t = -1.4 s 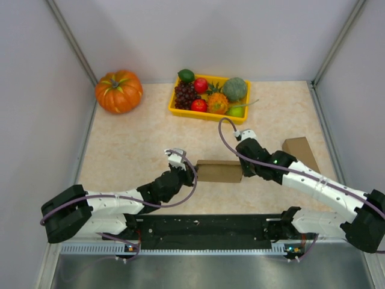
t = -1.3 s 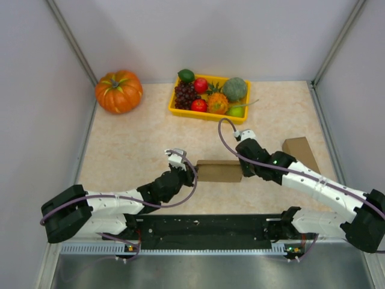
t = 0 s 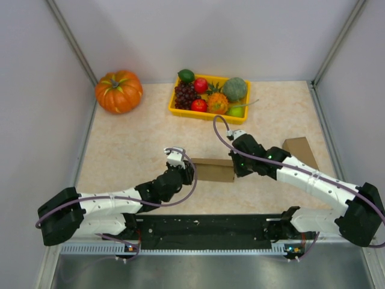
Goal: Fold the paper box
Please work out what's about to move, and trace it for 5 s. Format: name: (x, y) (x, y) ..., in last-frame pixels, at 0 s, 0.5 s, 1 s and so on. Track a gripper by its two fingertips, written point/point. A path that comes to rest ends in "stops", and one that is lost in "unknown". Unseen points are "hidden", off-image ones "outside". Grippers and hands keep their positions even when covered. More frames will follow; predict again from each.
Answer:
robot's right gripper: (235, 170)/(235, 170) (236, 167)/(242, 164) (235, 163)/(239, 162) (239, 162)/(239, 162) (237, 164)/(238, 164) (236, 166)/(236, 166) (238, 164)/(238, 164) (238, 165)/(239, 165) (238, 168)/(238, 167) (236, 164)/(236, 164) (235, 164)/(236, 164)

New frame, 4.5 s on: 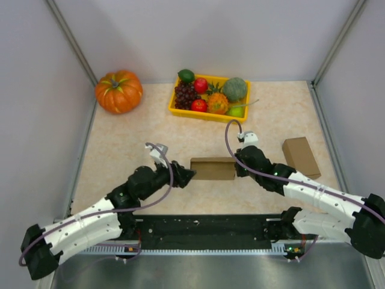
brown cardboard box: (212, 169) (212, 169) (212, 167) (211, 167) (212, 169) (212, 169) (214, 173) (217, 177) (220, 174) (222, 171) (234, 168)
robot's left gripper: (184, 167)/(195, 171) (185, 162)/(196, 160) (190, 164)/(199, 162) (188, 155)/(198, 151) (190, 163)/(194, 162) (191, 163)/(194, 162) (191, 170)/(194, 171) (187, 192)/(194, 194) (174, 173)/(185, 172) (149, 164)/(161, 163) (146, 164)/(159, 164)
robot's right gripper: (236, 164)/(236, 164) (235, 164)/(236, 164) (235, 164)/(235, 164) (234, 165)/(234, 165) (226, 172)/(240, 169) (231, 165)/(235, 166) (236, 171)/(239, 172) (240, 181)/(251, 186) (208, 181)/(221, 166) (209, 186)/(215, 173) (229, 159)/(238, 154)

